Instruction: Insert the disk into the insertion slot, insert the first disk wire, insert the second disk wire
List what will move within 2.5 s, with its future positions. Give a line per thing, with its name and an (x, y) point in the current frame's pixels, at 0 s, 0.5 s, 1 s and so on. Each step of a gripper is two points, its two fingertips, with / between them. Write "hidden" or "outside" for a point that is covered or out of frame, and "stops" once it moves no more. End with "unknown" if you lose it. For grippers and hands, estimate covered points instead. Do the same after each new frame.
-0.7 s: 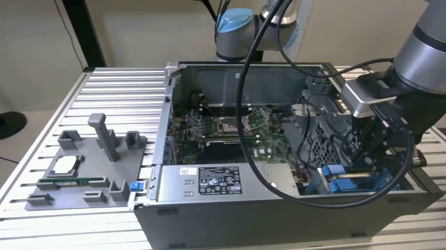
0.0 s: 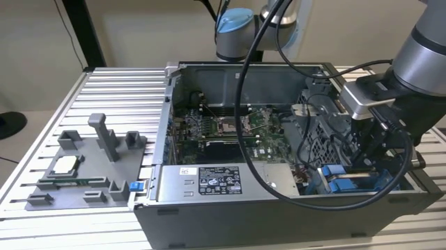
gripper: (356, 163)/(356, 163) (355, 164)/(355, 164) (350, 132)/(380, 175) (356, 123)/(389, 166) (361, 115)/(395, 159) (361, 115)/(396, 159)

